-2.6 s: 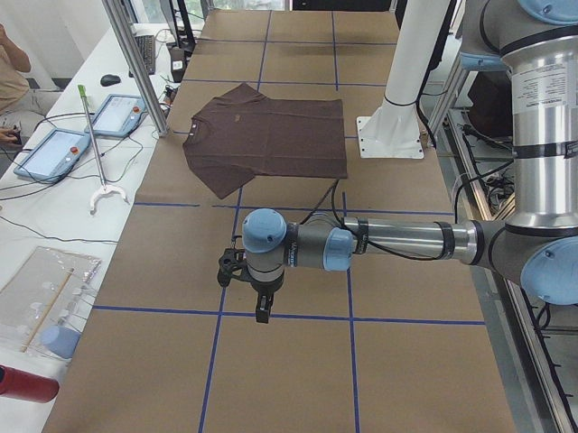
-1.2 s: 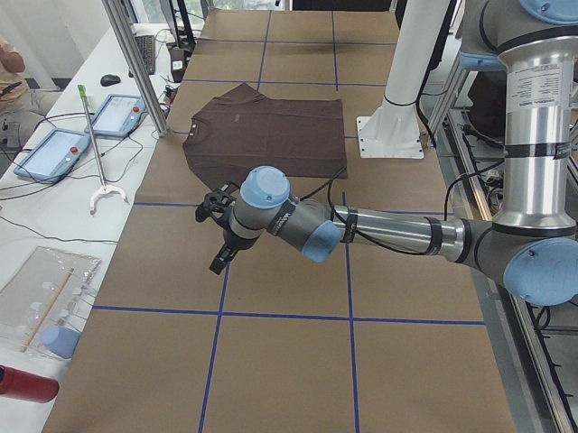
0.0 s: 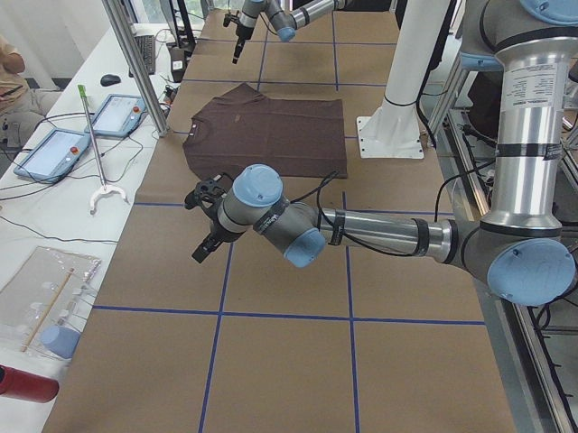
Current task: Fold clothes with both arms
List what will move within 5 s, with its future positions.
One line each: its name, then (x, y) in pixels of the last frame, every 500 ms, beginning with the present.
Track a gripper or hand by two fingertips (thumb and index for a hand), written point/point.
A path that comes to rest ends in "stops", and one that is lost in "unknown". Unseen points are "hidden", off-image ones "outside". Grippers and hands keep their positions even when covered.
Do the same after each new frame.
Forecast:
hand on the left: outside outside outside outside (16, 141)/(21, 145) (18, 131)/(23, 135) (22, 115)/(26, 119) (56, 86)/(62, 87) (92, 58)/(98, 54) stops
hand on the right: outside outside (16, 123)/(23, 130) (17, 120)/(22, 127) (17, 116)/(20, 123) (28, 108)/(30, 115) (45, 96)/(48, 104) (69, 75)/(72, 82) (93, 53)/(96, 59) stops
robot's left gripper: (200, 257)/(223, 234) (200, 256)/(223, 234) (200, 257)/(223, 234) (200, 257)/(223, 235) (200, 258)/(223, 235) (200, 257)/(223, 235) (200, 258)/(223, 235) (200, 258)/(223, 235) (199, 257)/(223, 234) (193, 239)/(217, 218) (197, 210)/(212, 188)
robot's right gripper: (234, 64)/(236, 57) (237, 79)/(239, 74) (240, 84)/(241, 79) (241, 87)/(243, 82) (242, 88)/(243, 83) (242, 87)/(242, 85) (235, 88)/(235, 88) (233, 102)/(233, 102) (233, 108)/(234, 106) (223, 94)/(226, 86) (224, 48)/(225, 41)

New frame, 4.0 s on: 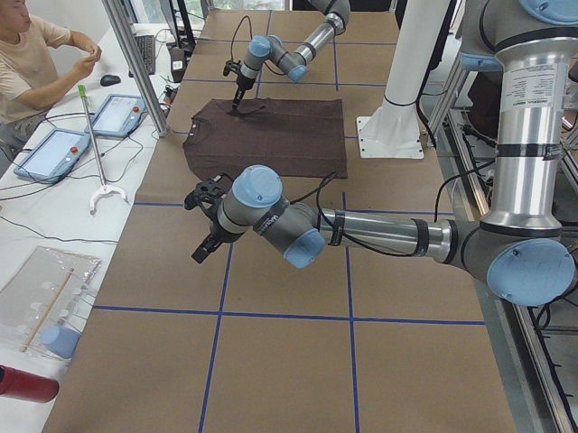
robot's left gripper: (200, 257)/(223, 234) (193, 240)/(217, 219) (197, 211)/(212, 189) (206, 196)/(211, 178) (213, 198)/(214, 185) (220, 200)/(222, 188) (222, 200)/(224, 189) (221, 200)/(223, 189) (220, 197)/(222, 191) (218, 181)/(219, 180) (223, 154)/(223, 154)
robot's right gripper: (233, 108)/(234, 106) (223, 95)/(227, 87) (224, 49)/(225, 41) (234, 23)/(233, 16) (237, 21)/(236, 14) stops

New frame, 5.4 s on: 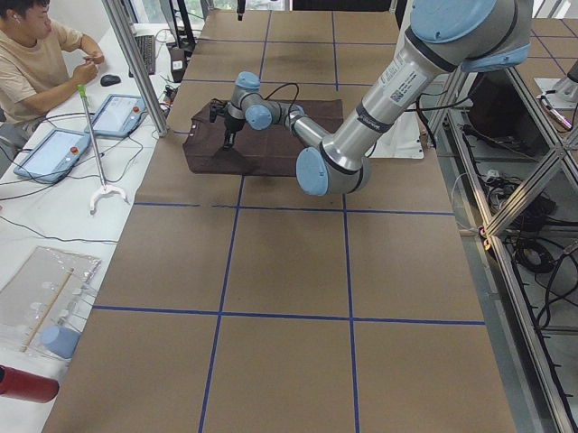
robot's left gripper: (225, 150)/(225, 150) (228, 150)/(232, 138) (254, 148)/(260, 131) (293, 151)/(296, 132) (326, 164)/(325, 148) (335, 176)/(334, 163) (339, 179)/(338, 167) (342, 179)/(341, 169) (343, 178)/(343, 172) (343, 173)/(343, 173) (343, 171)/(343, 170)
robot's right gripper: (239, 21)/(238, 14) (241, 24)/(241, 18) (270, 42)/(271, 37) (304, 67)/(306, 60) (324, 80)/(326, 73) (326, 81)/(327, 74) (326, 81)/(328, 74) (326, 81)/(328, 74) (326, 81)/(328, 74) (326, 82)/(328, 75) (332, 87)/(334, 81)

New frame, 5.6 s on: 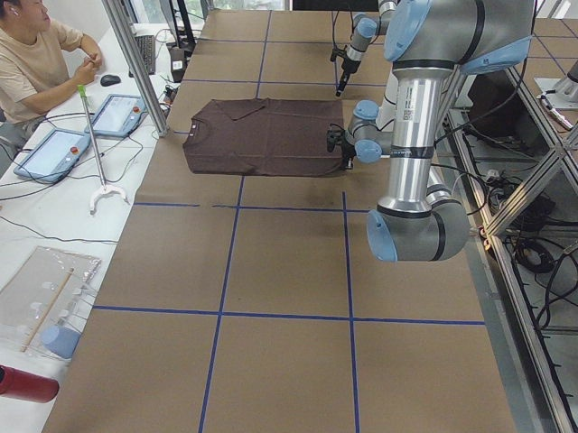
dark brown T-shirt: (266, 138) (266, 138) (265, 138) (263, 136) (261, 134) (252, 134) (241, 134) (236, 134) (233, 134) stops
robot's left gripper: (342, 169)/(342, 169) (341, 168)/(340, 168) (340, 168)/(340, 168) (340, 168)/(340, 167) (335, 148)/(335, 147) (304, 128)/(304, 127) (264, 125)/(264, 125) (233, 132)/(233, 132) (209, 144)/(209, 144) (200, 155)/(200, 154) (201, 164)/(201, 163)
robot's right gripper: (337, 96)/(338, 92) (337, 103)/(338, 98) (337, 103)/(338, 100) (338, 101)/(338, 101) (332, 85)/(332, 85) (312, 67)/(312, 67) (281, 59)/(281, 59) (251, 63)/(251, 63) (228, 76)/(228, 76) (223, 84)/(224, 84) (224, 86)/(225, 86)

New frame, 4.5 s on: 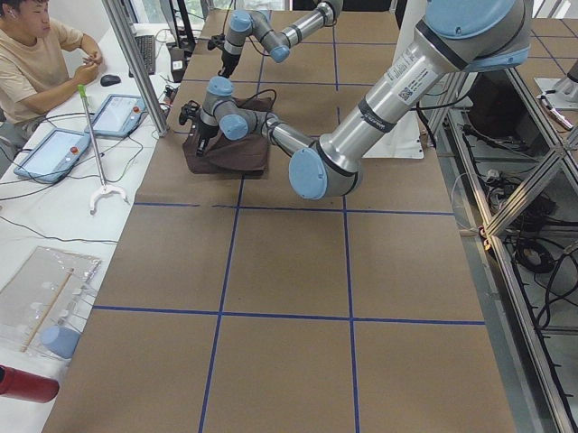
dark brown T-shirt: (229, 134) (229, 137) (229, 137) (229, 137) (229, 138) (228, 139) (226, 141) (223, 144) (216, 150) (209, 156) (209, 156)
robot's left gripper: (200, 156)/(200, 155) (201, 164)/(202, 163) (213, 166)/(219, 154) (247, 174)/(252, 157) (258, 176)/(259, 167) (257, 177)/(258, 169) (257, 172)/(257, 171) (229, 183)/(229, 183) (187, 187)/(187, 187) (170, 187)/(173, 182) (175, 177)/(186, 161)
robot's right gripper: (223, 85)/(224, 84) (225, 86)/(225, 86) (223, 84)/(227, 78) (225, 82)/(231, 73) (225, 81)/(231, 72) (225, 81)/(232, 72) (226, 81)/(232, 72) (226, 82)/(233, 73) (226, 82)/(233, 73) (226, 84)/(232, 76) (221, 97)/(226, 90)

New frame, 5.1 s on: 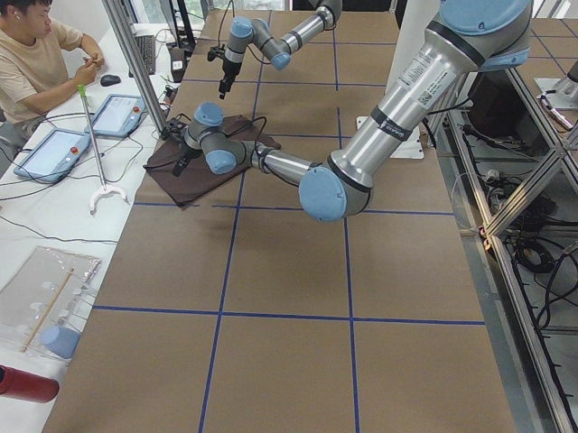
dark brown T-shirt: (209, 156) (209, 156) (209, 156) (209, 156) (209, 156) (209, 156) (217, 153) (227, 149) (263, 138) (277, 133) (281, 131)
robot's right gripper: (222, 99)/(227, 92) (230, 110)/(234, 103) (233, 114)/(236, 108) (234, 118)/(237, 111) (234, 120)/(238, 114) (235, 120)/(237, 116) (235, 116)/(235, 116) (255, 110)/(255, 110) (305, 106)/(305, 105) (320, 106)/(320, 106) (322, 106)/(322, 102)

